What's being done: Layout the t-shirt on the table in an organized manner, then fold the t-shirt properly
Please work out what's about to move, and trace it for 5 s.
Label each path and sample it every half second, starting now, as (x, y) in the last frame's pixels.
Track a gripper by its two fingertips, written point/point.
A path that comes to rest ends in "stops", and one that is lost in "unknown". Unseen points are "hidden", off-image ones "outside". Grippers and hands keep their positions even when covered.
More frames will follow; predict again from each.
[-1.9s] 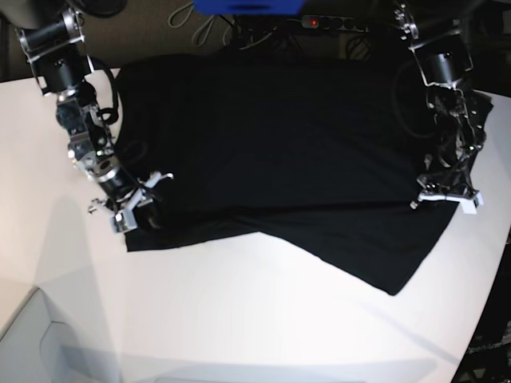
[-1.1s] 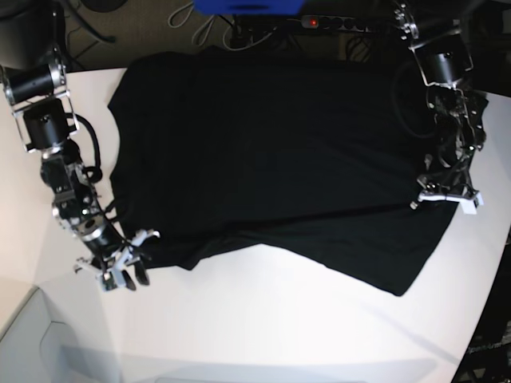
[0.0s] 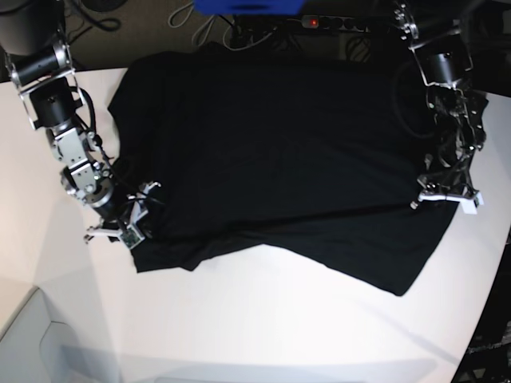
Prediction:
black t-shirt: (287, 156) (285, 159) (283, 161) (283, 161) (283, 162) (282, 168) (270, 178) (258, 187) (259, 190) (261, 195) (265, 207)
robot's left gripper: (423, 201)/(423, 201) (423, 201)/(423, 201) (423, 200)/(423, 201) (423, 202)/(423, 202) (413, 264)/(413, 264) (410, 251)/(410, 251) (433, 243)/(433, 244) (414, 226)/(414, 226) (422, 206)/(422, 206) (430, 217)/(430, 217) (432, 225)/(432, 225)
robot's right gripper: (152, 238)/(143, 245) (135, 281)/(130, 284) (172, 306)/(156, 320) (159, 281)/(135, 298) (169, 238)/(169, 238) (173, 219)/(172, 219) (166, 234)/(165, 234) (137, 262)/(136, 262) (133, 244)/(133, 244) (148, 196)/(147, 196) (144, 221)/(144, 221)

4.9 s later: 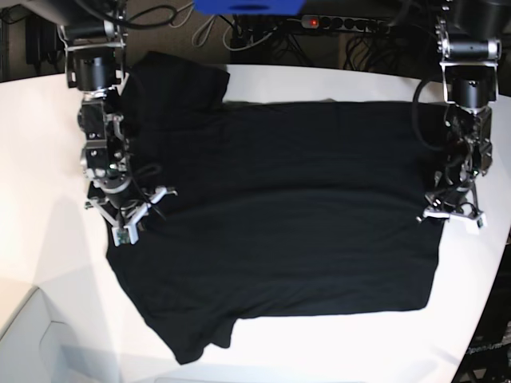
robot's left gripper: (433, 224)/(433, 224) (442, 251)/(442, 251) (464, 179)/(450, 187) (454, 124)/(439, 133) (455, 123)/(439, 132) (446, 126)/(431, 134) (445, 122)/(429, 129) (441, 119)/(431, 122) (431, 125)/(430, 125) (442, 119)/(441, 119) (455, 150)/(454, 151)
robot's right gripper: (145, 221)/(144, 221) (130, 208)/(130, 208) (114, 168)/(99, 168) (115, 124)/(94, 122) (122, 105)/(100, 104) (128, 96)/(100, 95) (137, 86)/(108, 84) (149, 81)/(121, 80) (150, 87)/(123, 85) (135, 98)/(133, 98) (131, 130)/(129, 130)

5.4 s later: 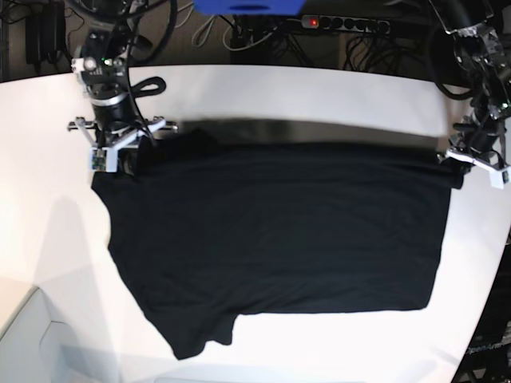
black t-shirt: (267, 230) (269, 240) (270, 245) (270, 245) (269, 245) (269, 244) (267, 244) (267, 243) (268, 232) (271, 200) (275, 177)
robot's left gripper: (457, 176)/(456, 176) (456, 212)/(455, 212) (442, 231)/(441, 231) (446, 232)/(444, 234) (477, 204)/(460, 220) (451, 196)/(432, 209) (443, 201)/(442, 202) (444, 201)/(443, 202) (448, 190)/(447, 191) (456, 134)/(455, 134) (456, 118)/(455, 118)
robot's right gripper: (134, 172)/(132, 172) (139, 204)/(137, 204) (143, 213)/(141, 213) (154, 225)/(151, 225) (137, 217)/(110, 217) (144, 177)/(118, 177) (128, 171)/(97, 168) (134, 170)/(104, 166) (118, 146)/(115, 146) (112, 105)/(109, 105) (116, 92)/(112, 92)

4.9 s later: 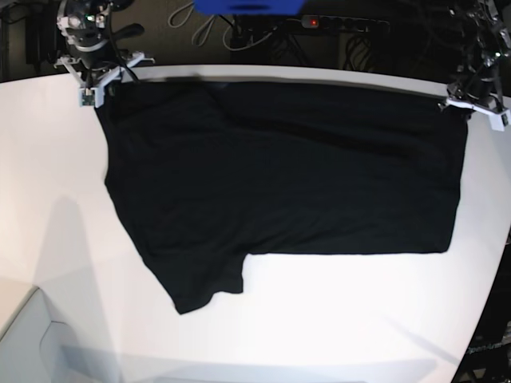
black t-shirt: (275, 177) (278, 174) (280, 172) (280, 172) (280, 172) (280, 172) (279, 172) (278, 172) (280, 163) (284, 152) (287, 141)
robot's left gripper: (458, 121)/(457, 121) (468, 112)/(454, 118) (498, 128)/(485, 136) outside/(491, 192) (495, 240)/(462, 252) (485, 225)/(454, 237) (463, 229)/(432, 239) (460, 230)/(431, 240) (445, 232)/(444, 233) (445, 239)/(444, 239) (466, 217)/(465, 218)
robot's right gripper: (115, 93)/(112, 93) (127, 87)/(107, 88) (96, 109)/(69, 106) (114, 183)/(83, 184) (157, 259)/(130, 259) (164, 262)/(140, 260) (167, 254)/(163, 254) (166, 252)/(164, 252) (166, 252)/(163, 252) (163, 251)/(160, 251) (151, 213)/(148, 214)

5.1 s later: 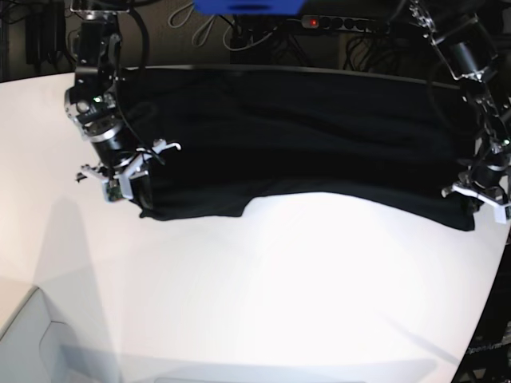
black t-shirt: (287, 139) (288, 128) (286, 120) (286, 119) (288, 127) (285, 127) (284, 126) (285, 126) (285, 126) (285, 125) (289, 122)
robot's left gripper: (467, 215)/(466, 215) (476, 174)/(474, 174) (465, 147)/(464, 147) (463, 135)/(462, 136) (467, 133)/(458, 138) (466, 154)/(456, 160) (466, 153)/(456, 158) (466, 152)/(456, 157) stops
robot's right gripper: (150, 207)/(147, 208) (145, 153)/(142, 154) (148, 130)/(145, 131) (151, 124)/(148, 125) (156, 138)/(145, 141) (144, 132)/(118, 138) (132, 162)/(103, 167) (170, 203)/(143, 209) (170, 191)/(151, 195) (152, 193)/(150, 193) (123, 144)/(121, 144)

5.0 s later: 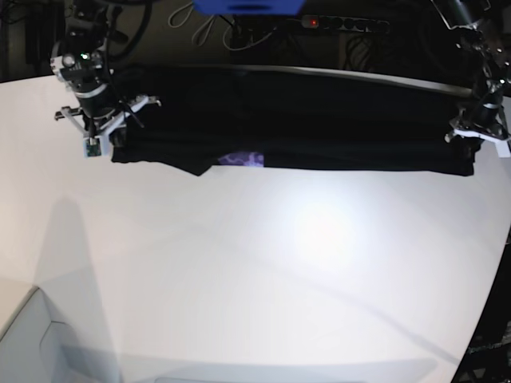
black t-shirt: (289, 122) (291, 120) (296, 117) (303, 116) (306, 116) (308, 117) (306, 126) (292, 130) (270, 127) (262, 126) (259, 126)
robot's left gripper: (466, 149)/(457, 154) (466, 144)/(456, 149) (477, 131)/(457, 140) (486, 120)/(466, 131) (486, 116)/(466, 127) (477, 125)/(473, 128) (466, 153)/(463, 155) (425, 178)/(420, 178) (318, 168)/(312, 166) (282, 163)/(277, 160) (292, 163)/(267, 153)
robot's right gripper: (123, 144)/(121, 144) (136, 125)/(135, 125) (139, 129)/(138, 129) (151, 131)/(149, 131) (151, 132)/(149, 133) (152, 133)/(150, 133) (152, 135)/(151, 135) (152, 138)/(151, 138) stops

